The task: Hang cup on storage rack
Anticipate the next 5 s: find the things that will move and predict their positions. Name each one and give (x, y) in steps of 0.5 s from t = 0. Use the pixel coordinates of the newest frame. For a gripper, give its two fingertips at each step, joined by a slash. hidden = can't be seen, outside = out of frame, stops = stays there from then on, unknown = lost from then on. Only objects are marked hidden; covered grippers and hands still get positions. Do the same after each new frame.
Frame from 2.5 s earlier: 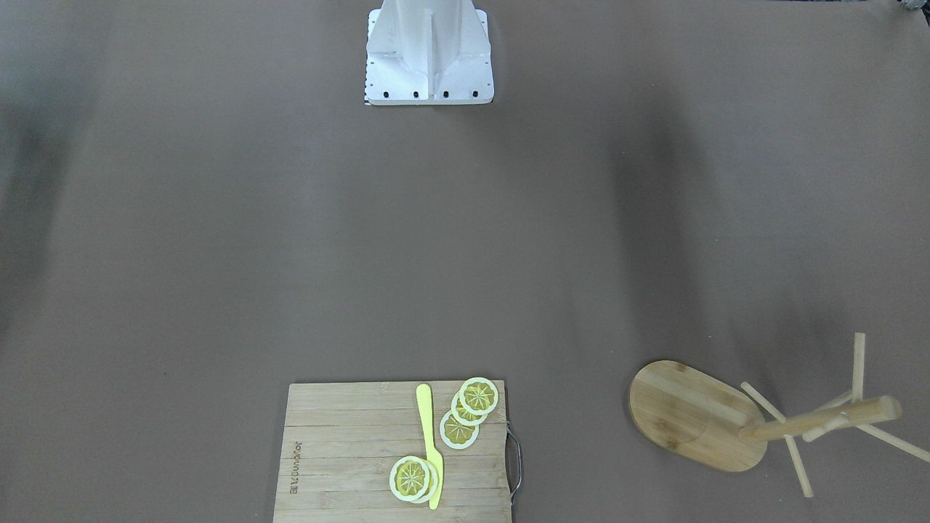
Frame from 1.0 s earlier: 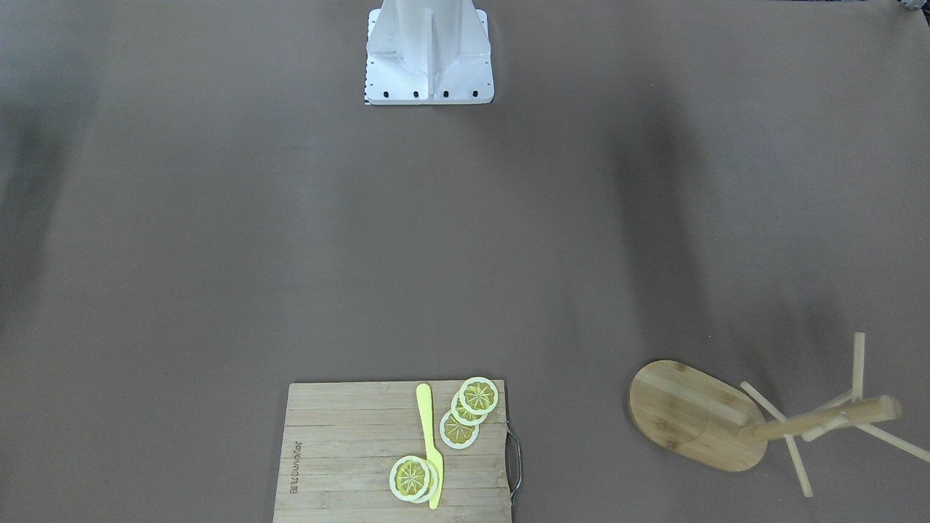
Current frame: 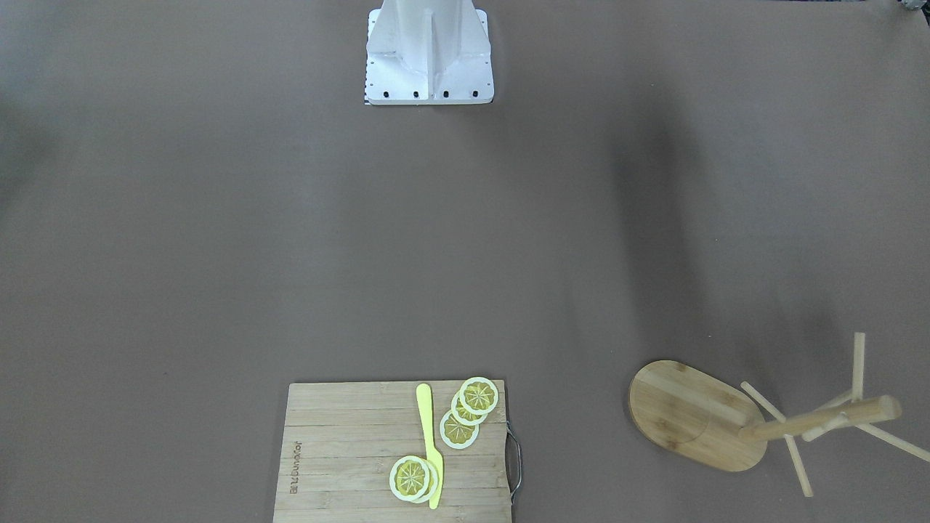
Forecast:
robot's right gripper: outside outside outside outside outside outside outside outside outside outside (123, 288)/(121, 288)

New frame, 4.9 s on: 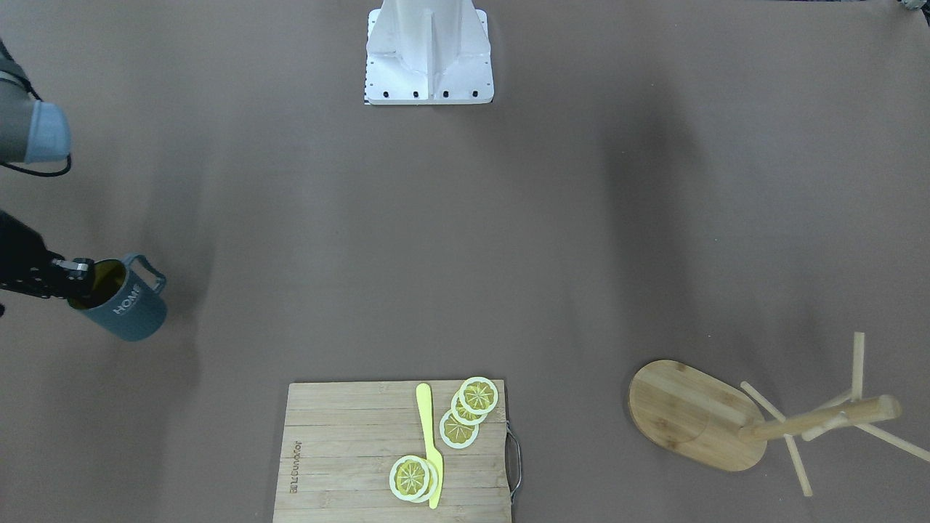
blue mug: (124, 299) (255, 259) (376, 222) (405, 220) (423, 222) (427, 226) stops
robot's left gripper: outside outside outside outside outside outside/(914, 168) (854, 207)/(803, 172) (681, 225)/(638, 183) (512, 194)/(479, 157) (482, 203)/(450, 169) (475, 217)/(445, 185)
robot's right gripper: (89, 293)/(87, 294) (264, 241)/(262, 241) (355, 210)/(352, 209) (390, 199)/(388, 199) (406, 213)/(404, 213) (423, 214)/(401, 206) (369, 202)/(323, 186) (243, 231)/(192, 218) (161, 255)/(106, 245) (63, 278)/(1, 272) (2, 274)/outside

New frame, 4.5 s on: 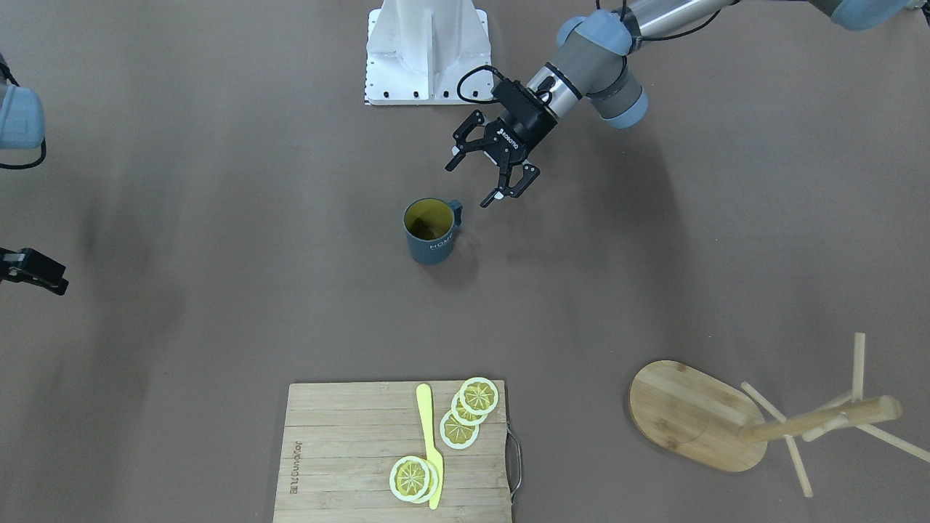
blue mug: (430, 231) (430, 231) (430, 231) (431, 231) (431, 231) (450, 235) (478, 242) (548, 288) (634, 348) (721, 408) (755, 430)
robot's left gripper: (482, 203)/(450, 169) (475, 217)/(445, 185) (474, 220)/(447, 193) (471, 222)/(447, 198) (466, 223)/(445, 203) (457, 212)/(450, 205) (491, 218)/(482, 209) (581, 266)/(573, 257) (681, 333)/(680, 330) (752, 381)/(763, 386) (784, 401)/(803, 408)
robot's right gripper: (63, 278)/(1, 272) (2, 274)/outside outside outside outside outside outside outside outside stops

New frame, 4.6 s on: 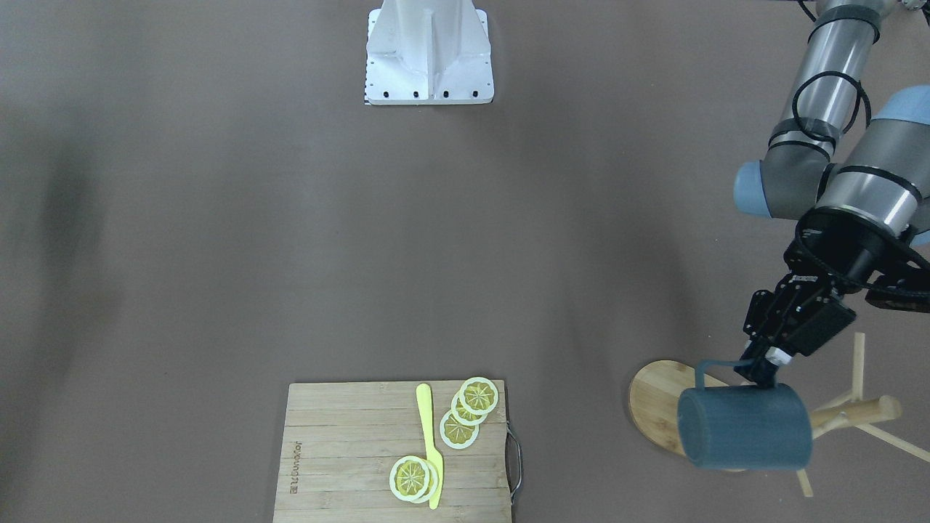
blue mug: (744, 424) (759, 432) (774, 440) (789, 447) (797, 438) stops
robot's left gripper: (769, 391)/(783, 396) (776, 402)/(795, 409) (771, 405)/(790, 412) (783, 399)/(802, 406) (791, 392)/(810, 399) (795, 389)/(813, 395) (796, 384)/(821, 392) (778, 358)/(857, 382) (859, 327)/outside (906, 290)/outside outside/(916, 259)

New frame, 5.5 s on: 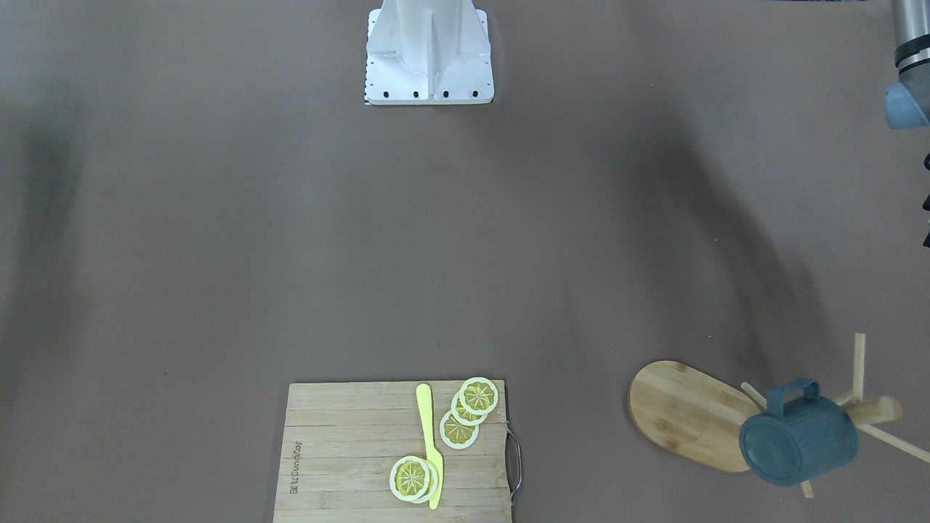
robot's left gripper: outside outside/(924, 223) outside/(918, 204) outside/(917, 230) outside/(908, 235) outside/(891, 206) outside/(900, 186) outside/(900, 185) outside/(900, 189) outside/(901, 194) outside/(898, 202)

